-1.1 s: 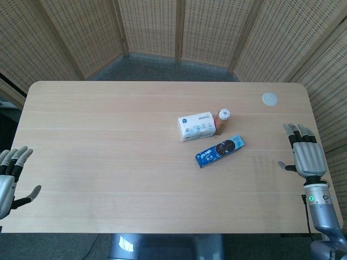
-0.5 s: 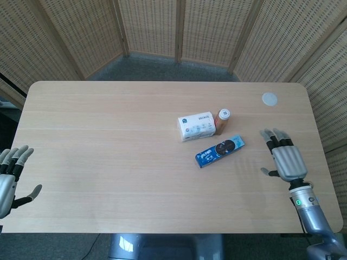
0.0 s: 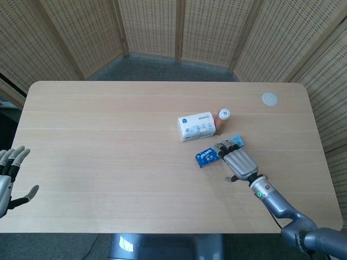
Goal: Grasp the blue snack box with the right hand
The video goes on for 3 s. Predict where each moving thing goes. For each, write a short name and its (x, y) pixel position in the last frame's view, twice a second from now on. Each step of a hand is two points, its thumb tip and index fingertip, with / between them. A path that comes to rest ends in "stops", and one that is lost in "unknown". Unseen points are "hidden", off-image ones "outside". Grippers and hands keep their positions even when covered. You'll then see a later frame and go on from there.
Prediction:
blue snack box: (220, 151) (220, 151) (221, 153) (226, 159) (232, 161) (235, 148) (236, 133)
right hand: (226, 179)/(213, 147) (220, 175)/(204, 145) (218, 172)/(202, 145) (218, 172)/(204, 151) (219, 170)/(210, 155) (219, 156)/(216, 140) (219, 141)/(220, 123)

